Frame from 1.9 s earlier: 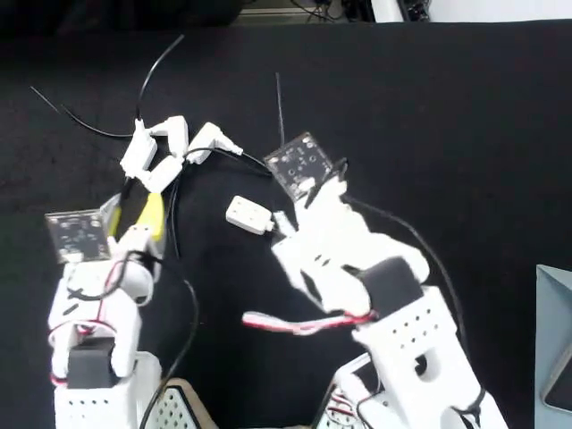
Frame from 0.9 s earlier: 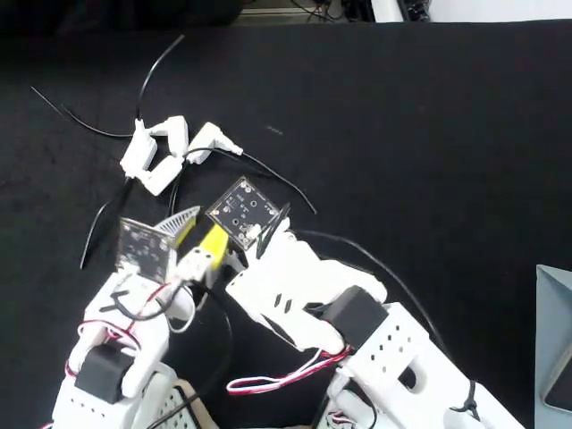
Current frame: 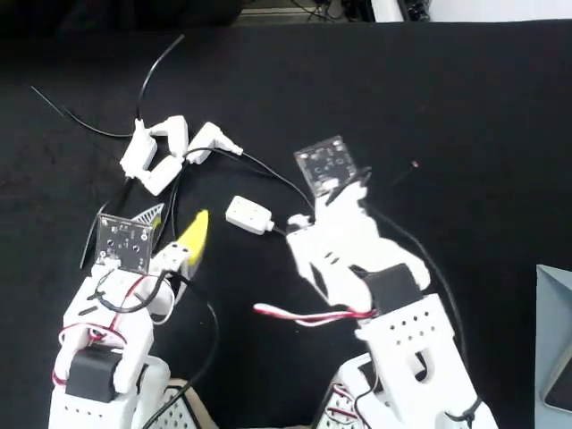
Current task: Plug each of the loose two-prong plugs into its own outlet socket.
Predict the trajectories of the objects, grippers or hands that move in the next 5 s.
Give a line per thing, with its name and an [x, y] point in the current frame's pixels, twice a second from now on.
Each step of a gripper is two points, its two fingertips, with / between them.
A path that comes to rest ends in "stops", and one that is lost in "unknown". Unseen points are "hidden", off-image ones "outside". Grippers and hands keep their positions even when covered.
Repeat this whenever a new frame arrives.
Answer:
white outlet socket with black cord: [249, 215] [249, 215] [249, 215] [249, 215] [249, 215] [252, 237] [243, 256] [244, 256] [241, 246] stops
left gripper: [164, 204]/[206, 210] [183, 204]/[217, 230] [222, 202]/[236, 243] [240, 202]/[246, 238] [247, 203]/[250, 234] [243, 223]/[245, 250] [236, 241]/[249, 265] [237, 243]/[255, 267] [232, 235]/[256, 252] [221, 218]/[246, 230] [164, 204]/[201, 212]
right gripper: [313, 208]/[330, 200] [335, 207]/[352, 199] [336, 209]/[353, 202] [348, 208]/[366, 202] [357, 206]/[375, 201] [357, 205]/[375, 200] [357, 205]/[375, 200] [357, 205]/[375, 200] [357, 205]/[375, 200] [357, 205]/[375, 200] [335, 213]/[352, 207]

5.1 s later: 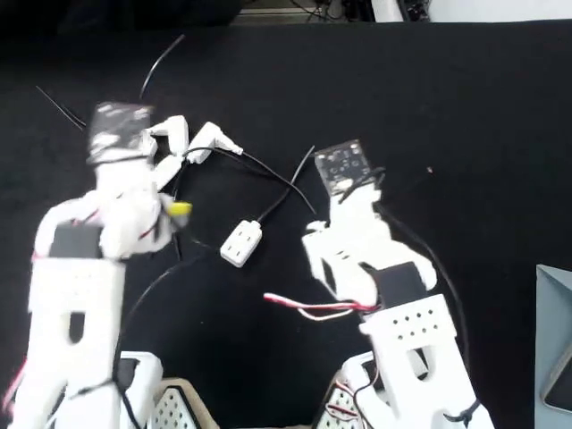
left gripper: [150, 202]/[190, 208] [100, 220]/[119, 223] [107, 228]/[122, 230] [107, 228]/[122, 230] [107, 228]/[122, 230] [107, 228]/[122, 230] [109, 228]/[145, 231] [125, 231]/[180, 245] [157, 237]/[211, 264] [189, 243]/[238, 276] [207, 243]/[249, 268]
right gripper: [330, 215]/[347, 208] [279, 225]/[295, 215] [238, 244]/[252, 232] [233, 251]/[248, 239] [236, 252]/[251, 240] [238, 253]/[252, 240] [235, 248]/[257, 231] [239, 237]/[269, 215] [282, 220]/[315, 202] [334, 205]/[368, 193] [334, 206]/[368, 194]

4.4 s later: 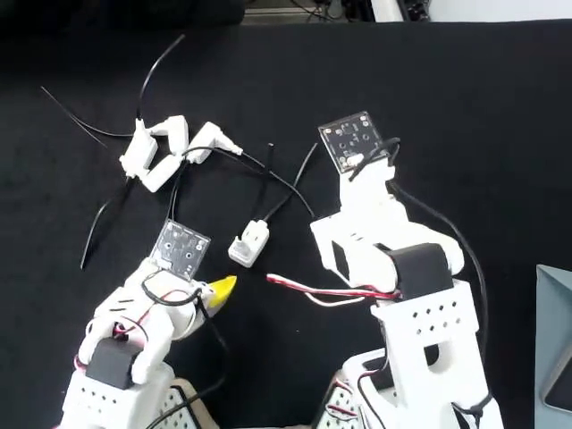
white outlet socket with black cord: [248, 244] [249, 244] [250, 244] hidden [196, 197] [196, 197] [210, 200] stops
white two-prong plug with black cord: [247, 243] [247, 243] [248, 243] hidden [196, 192] [196, 192] [219, 220] stops
joined white plug and socket: [157, 174] [157, 174] [157, 174] [149, 172] [142, 172] hidden hidden [140, 173] stops
left gripper: [186, 243]/[236, 277] [204, 243]/[247, 270] [222, 242]/[258, 262] [212, 219]/[243, 234] [186, 191]/[214, 201] [167, 186]/[198, 195] [134, 189]/[157, 193] [134, 222]/[157, 227] [129, 228]/[148, 231] [133, 238]/[150, 240] [138, 248]/[154, 250]
right gripper: [334, 205]/[368, 193] [334, 206]/[368, 194] [334, 207]/[368, 195] [334, 207]/[368, 196] [333, 209]/[367, 198] [333, 211]/[366, 199] [333, 211]/[366, 199] [333, 219]/[367, 210] [335, 230]/[369, 227] [331, 240]/[362, 239] [325, 256]/[353, 253]

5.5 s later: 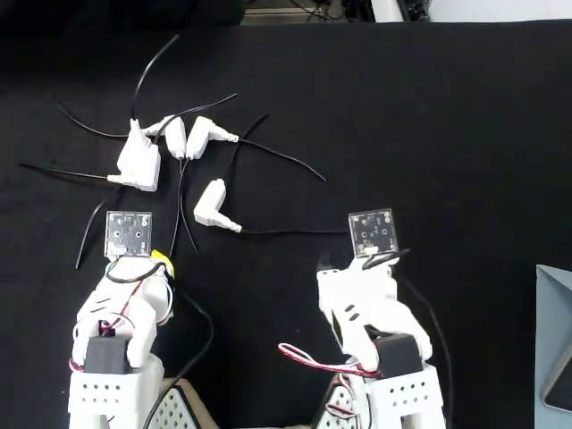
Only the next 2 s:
left gripper: [138, 248]/[154, 250] [138, 248]/[154, 250] [142, 263]/[156, 265] [147, 282]/[159, 284] [147, 284]/[159, 286]
right gripper: [324, 257]/[349, 253] [331, 275]/[351, 272] [336, 287]/[352, 285] stops

